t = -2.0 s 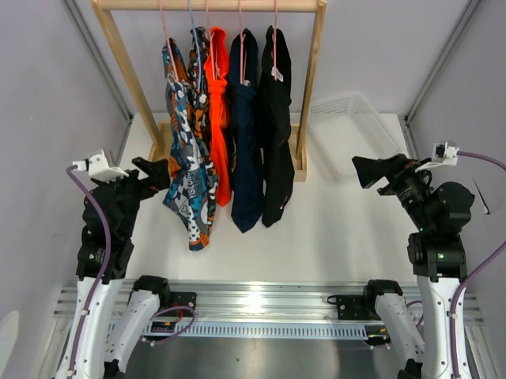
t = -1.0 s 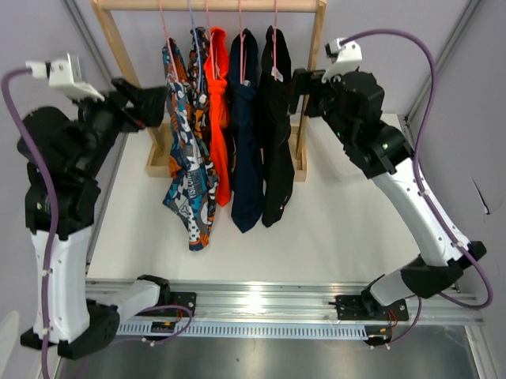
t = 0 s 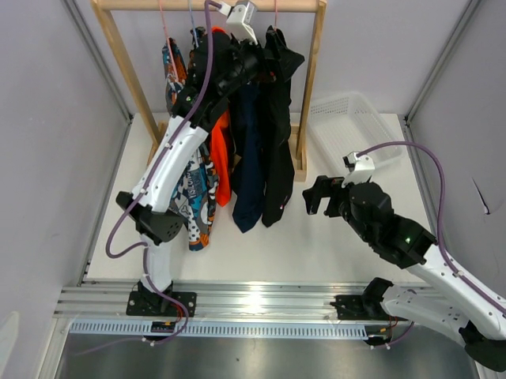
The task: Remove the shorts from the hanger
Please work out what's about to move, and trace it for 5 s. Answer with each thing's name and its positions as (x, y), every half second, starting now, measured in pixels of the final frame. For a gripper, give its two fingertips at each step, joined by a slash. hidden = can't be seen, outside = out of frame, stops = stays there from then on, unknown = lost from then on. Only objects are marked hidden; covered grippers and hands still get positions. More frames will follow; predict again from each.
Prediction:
black shorts: (276, 126) (275, 125) (272, 124) (274, 125) (275, 124) (276, 122) (272, 117) (266, 113) (262, 114) (261, 119) (264, 128)
pink hanger: (275, 55) (275, 53) (271, 52) (275, 54) (275, 54) (275, 51) (269, 46) (258, 44) (253, 45) (255, 48) (255, 60)
robot's left gripper: (278, 56)/(302, 57) (274, 56)/(298, 56) (269, 56)/(294, 56) (262, 47)/(288, 47) (272, 63)/(290, 63) (280, 62)/(280, 62) (278, 55)/(278, 55) (267, 48)/(267, 48) (264, 55)/(264, 55) (268, 60)/(268, 60) (266, 64)/(266, 64)
robot's right gripper: (305, 192)/(334, 189) (308, 197)/(338, 194) (305, 204)/(334, 199) (301, 206)/(330, 201) (303, 208)/(331, 203) (287, 200)/(317, 192) (239, 160)/(270, 150) (240, 153)/(270, 146) (238, 149)/(273, 143) (234, 158)/(268, 152) (258, 172)/(258, 172)

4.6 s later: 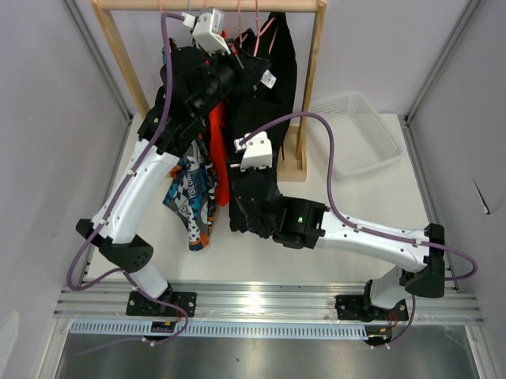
black shorts: (261, 120) (265, 131) (269, 139) (284, 143) (321, 147) (391, 116) (349, 115) stops
pink hanger: (255, 49) (255, 64) (250, 80) (238, 102) (227, 129) (227, 134) (254, 82) (261, 69) (267, 65) (272, 67) (275, 67)
robot's left gripper: (268, 62)/(268, 62) (266, 64)/(266, 64) (266, 67)/(266, 67) (251, 117)/(251, 117) (236, 128)/(236, 128) (237, 136)/(237, 136) (267, 78)/(267, 78) (270, 57)/(270, 57) (276, 58)/(277, 58) (251, 52)/(267, 48) (227, 44)/(242, 41)
robot's right gripper: (241, 159)/(261, 156) (254, 187)/(254, 187) (258, 214)/(258, 214) (299, 130)/(299, 130) (352, 77)/(352, 77) (415, 3)/(415, 3) (349, 67)/(376, 75) (318, 149)/(345, 153) (292, 170)/(320, 169) (287, 179)/(315, 176) (290, 181)/(319, 179)

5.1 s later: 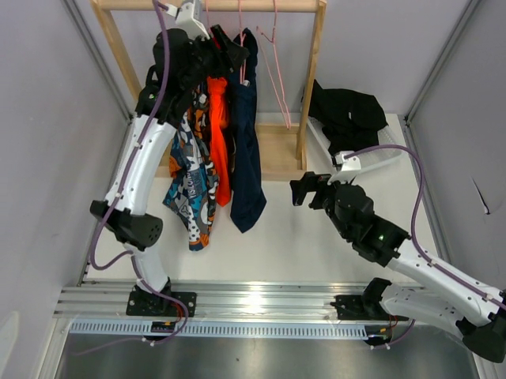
navy shorts: (246, 133) (245, 132) (245, 127) (241, 124) (238, 121) (236, 140) (244, 164) (258, 187) (274, 213) (286, 218) (323, 186)
pink hanger: (242, 58) (244, 57) (244, 52) (237, 53) (229, 54) (224, 69) (218, 93) (211, 96) (226, 68) (241, 63) (245, 65)
robot's left gripper: (232, 54)/(247, 51) (248, 63)/(248, 63) (246, 54)/(246, 54) (240, 51)/(240, 51) (230, 54)/(230, 54) (233, 60)/(233, 60) (228, 67)/(228, 67) (206, 92)/(206, 92) (234, 48)/(234, 48) (244, 43)/(244, 43) (233, 69)/(258, 63)
robot's right gripper: (292, 181)/(321, 179) (297, 183)/(326, 181) (254, 176)/(286, 166) (208, 157)/(242, 144) (219, 163)/(219, 163) (214, 229)/(214, 229) (232, 182)/(232, 182) (249, 142)/(249, 141) (284, 219)/(284, 219) (303, 220)/(303, 220) (381, 103)/(381, 103)

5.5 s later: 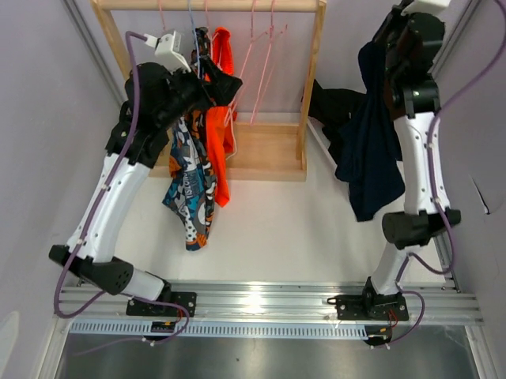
navy shorts: (372, 144) (356, 144) stops
orange shorts: (220, 115) (220, 115) (220, 115) (220, 115) (219, 115) (218, 111) (223, 108) (236, 121) (236, 132) (233, 141) (248, 161)
pink hanger: (246, 66) (255, 65) (257, 65) (254, 65) (255, 65) (260, 65) (262, 66) (264, 65) (259, 64) (262, 65) (264, 65)
pink hanger: (213, 55) (213, 55) (213, 55) (213, 55) (214, 54) (213, 51) (218, 48) (236, 54) (228, 67) (210, 94) (197, 134)
robot's left gripper: (213, 84)/(240, 81) (175, 45)/(207, 42) (204, 48)/(224, 45) (205, 51)/(225, 48) (216, 63)/(228, 60) (220, 59)/(220, 59) (224, 48)/(224, 48) (246, 68)/(246, 68) (240, 68)/(240, 68) (229, 76)/(229, 76) (210, 155)/(210, 155)
robot's right gripper: (394, 14)/(394, 14) (336, 88)/(361, 95) (358, 136)/(385, 147) (369, 157)/(398, 168) (370, 163)/(399, 174) (360, 166)/(389, 174) (237, 151)/(269, 139) (206, 156)/(229, 147) (215, 203)/(217, 202) (224, 210)/(226, 210) (246, 124)/(248, 124)

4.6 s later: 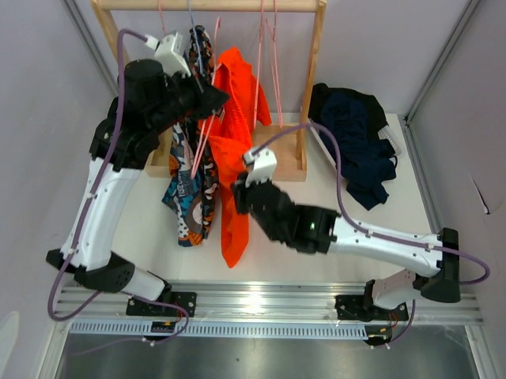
orange shorts: (236, 144) (252, 167) (342, 163) (409, 142) (376, 137) (366, 141) stops
pink hanger: (208, 103) (192, 146) (199, 113) (206, 73) (217, 65) (228, 62) (237, 63) stops
robot's left gripper: (227, 95)/(227, 95) (209, 166)/(209, 166) (215, 102)/(215, 102) (221, 56)/(221, 56) (231, 52)/(231, 52) (245, 53)/(245, 53) (240, 67)/(250, 63) (202, 40)/(216, 33) (190, 55)/(207, 48) (198, 63)/(208, 59) (210, 62)/(210, 62)
robot's right gripper: (233, 183)/(235, 183) (248, 132)/(249, 132) (358, 128)/(360, 128) (412, 16)/(414, 16) (367, 57)/(370, 58) (326, 160)/(350, 168) (300, 176)/(327, 177) (305, 187)/(333, 188) (312, 190)/(340, 191) (315, 191)/(343, 192) (306, 197)/(334, 195)

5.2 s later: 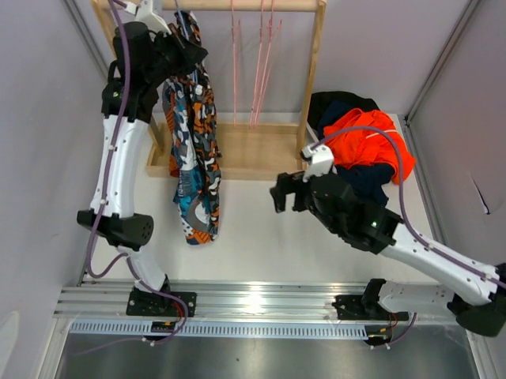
orange camouflage shorts: (202, 125) (201, 134) (199, 131) (202, 137) (206, 155) (206, 172) (225, 206) (235, 207) (263, 196) (316, 155) (359, 120)
blue patterned shorts: (183, 152) (173, 152) (169, 148) (169, 148) (167, 146) (168, 143) (175, 144) stops
blue hanger: (189, 48) (181, 49) (182, 51) (181, 61) (181, 79) (167, 106) (183, 84) (199, 61) (211, 60) stops
robot's left gripper: (205, 51)/(205, 51) (200, 47)/(200, 47) (201, 47)/(201, 47) (200, 53)/(200, 53) (203, 68)/(203, 68) (184, 99)/(184, 99) (205, 79)/(205, 79) (219, 44)/(219, 44) (221, 69)/(230, 63) (197, 92)/(217, 88) (178, 115)/(203, 114)
robot's right gripper: (273, 188)/(303, 180) (192, 150)/(227, 136) (173, 160)/(207, 145) (176, 176)/(176, 176) (187, 224)/(187, 224) (201, 149)/(201, 149) (224, 218)/(224, 218) (239, 238)/(239, 238) (279, 192)/(279, 192) (360, 52)/(360, 52) (403, 35)/(403, 35)

